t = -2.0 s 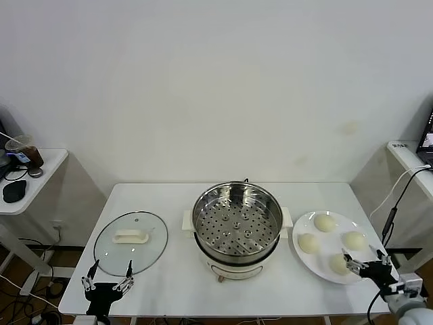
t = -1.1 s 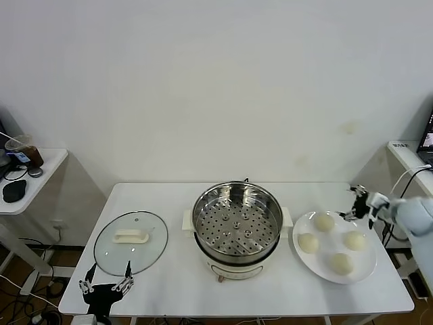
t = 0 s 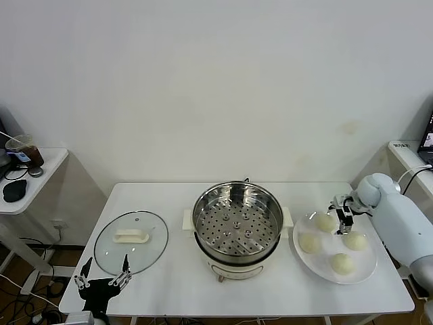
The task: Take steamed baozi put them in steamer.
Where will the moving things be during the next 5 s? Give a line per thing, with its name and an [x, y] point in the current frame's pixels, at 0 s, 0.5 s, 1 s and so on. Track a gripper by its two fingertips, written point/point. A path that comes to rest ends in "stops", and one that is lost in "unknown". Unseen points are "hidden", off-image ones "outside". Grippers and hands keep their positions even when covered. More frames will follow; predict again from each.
white baozi: [325, 223] [325, 223] [326, 221] [311, 201] [272, 171] [236, 185] [231, 192] [230, 200] stops
robot's left gripper: [89, 243]/[124, 241] [91, 242]/[126, 239] [94, 239]/[128, 237] [96, 237]/[131, 235] [99, 237]/[133, 235] [101, 239]/[134, 237] [99, 239]/[133, 237] [100, 240]/[134, 238] [103, 240]/[136, 238] [107, 239]/[140, 239] [113, 238]/[145, 239]
robot's right gripper: [327, 203]/[334, 225] [324, 204]/[329, 225] [325, 207]/[328, 218] [305, 182]/[307, 188] [254, 162]/[259, 167] [230, 178]/[237, 181] [224, 186]/[234, 188] [223, 194]/[234, 196] [219, 185]/[243, 192] [251, 155]/[268, 176] [310, 175]/[318, 200]

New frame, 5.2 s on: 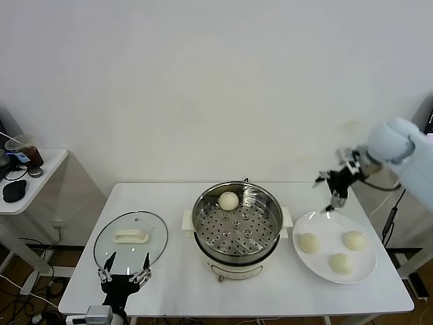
white baozi: [309, 243] [309, 243] [309, 243] [309, 243] [309, 243] [313, 225] [288, 220] [255, 219] [222, 218] [213, 221] [210, 224]
robot's left gripper: [114, 239]/[146, 240] [114, 243]/[146, 245] [119, 243]/[151, 246] [120, 245]/[152, 248] [123, 245]/[155, 248] [128, 242]/[159, 245] [134, 239]/[165, 243] [135, 240]/[166, 243] [137, 239]/[168, 242] [135, 237]/[166, 240] [133, 238]/[165, 241]
robot's right gripper: [315, 192]/[322, 216] [308, 213]/[315, 236] [308, 223]/[315, 247] [307, 227]/[314, 250] [308, 230]/[313, 245] [314, 210]/[317, 219] [277, 186]/[280, 196] [237, 201]/[240, 210] [215, 209]/[217, 218] [208, 208]/[213, 225] [227, 188]/[234, 212]

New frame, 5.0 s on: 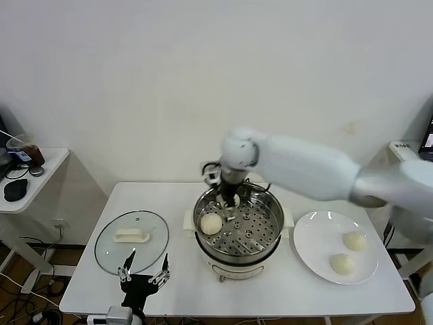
white baozi: [342, 264] [342, 264] [342, 264] [342, 264] [342, 264] [341, 264] [342, 259] [329, 234] [290, 205] [255, 214] [240, 235]
robot's left gripper: [133, 238]/[165, 241] [126, 242]/[158, 245] [125, 248]/[157, 250] [124, 251]/[156, 253] [124, 252]/[155, 254] [125, 252]/[157, 253] [127, 249]/[158, 251] [128, 244]/[160, 246] [120, 239]/[153, 240] [118, 237]/[151, 238] [117, 236]/[150, 237]
robot's right gripper: [227, 188]/[234, 212] [299, 181]/[310, 206] [336, 218]/[350, 244] [345, 239]/[360, 265] [341, 244]/[354, 269] [339, 245]/[352, 270] [342, 247]/[350, 264] [328, 214]/[334, 229] [275, 184]/[285, 197] [242, 210]/[258, 217] [231, 232]/[248, 234]

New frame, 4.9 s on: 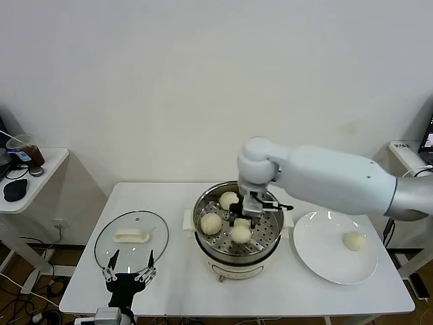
white baozi: [241, 232] [235, 244] stops
white baozi: [356, 241] [356, 241] [356, 241] [356, 241] [356, 241] [356, 241] [356, 241] [356, 241] [356, 239] [344, 217] [290, 187]
robot's left gripper: [117, 236]/[150, 237] [118, 236]/[151, 236] [120, 234]/[153, 235] [125, 234]/[158, 236] [128, 243]/[160, 244] [129, 246]/[160, 248] [129, 246]/[160, 247] [129, 245]/[160, 246] [131, 243]/[162, 245] [131, 238]/[162, 240] [130, 237]/[161, 239]
robot's right gripper: [231, 229]/[249, 231] [225, 240]/[243, 240] [229, 213]/[257, 220] [301, 172]/[316, 196] [355, 203]/[365, 227] [358, 216]/[368, 239] [351, 223]/[361, 246] [352, 223]/[361, 245] [356, 226]/[361, 238] [338, 203]/[340, 210] [278, 179]/[281, 187]

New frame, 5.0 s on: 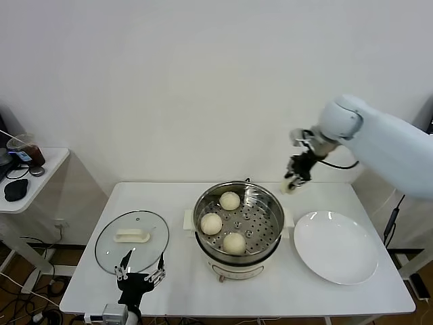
white baozi: [290, 187] [261, 202] [256, 215] [258, 218] stops
robot's left gripper: [130, 237]/[161, 239] [129, 236]/[160, 238] [129, 236]/[160, 238] [127, 234]/[159, 236] [123, 235]/[155, 236] [112, 225]/[145, 226] [106, 211]/[137, 218] [130, 211]/[137, 227] [124, 209]/[125, 225] [118, 204]/[118, 220] [121, 204]/[122, 220]
robot's right gripper: [278, 179]/[281, 187] [255, 196]/[258, 204] [254, 208]/[257, 218] [255, 197]/[263, 219] [256, 158]/[256, 183] [309, 108]/[288, 126] [358, 163]/[332, 164] [370, 200]/[343, 195] [374, 210]/[346, 204] [373, 214]/[346, 208] [373, 217]/[346, 211]

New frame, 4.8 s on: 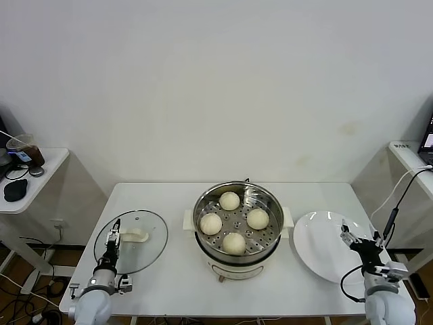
glass lid with cream handle: [131, 242] [131, 242] [131, 242] [131, 240] [126, 237] [119, 233] [137, 225] [168, 219] [200, 217] [232, 214] [242, 213]
robot's left gripper: [119, 205]/[119, 221] [121, 200]/[123, 216] [123, 195]/[126, 211] [124, 197]/[125, 206] [120, 199]/[121, 201] [105, 192]/[106, 194] [117, 184]/[118, 186] [165, 175]/[166, 177] [219, 171]/[220, 173] [237, 170]/[237, 173] [233, 172]/[234, 174]
robot's right gripper: [373, 215]/[346, 209] [374, 219]/[347, 213] [372, 222]/[345, 216] [368, 223]/[341, 217] [361, 222]/[335, 217] [359, 221]/[332, 216] [358, 224]/[331, 219] [361, 226]/[334, 221] stops

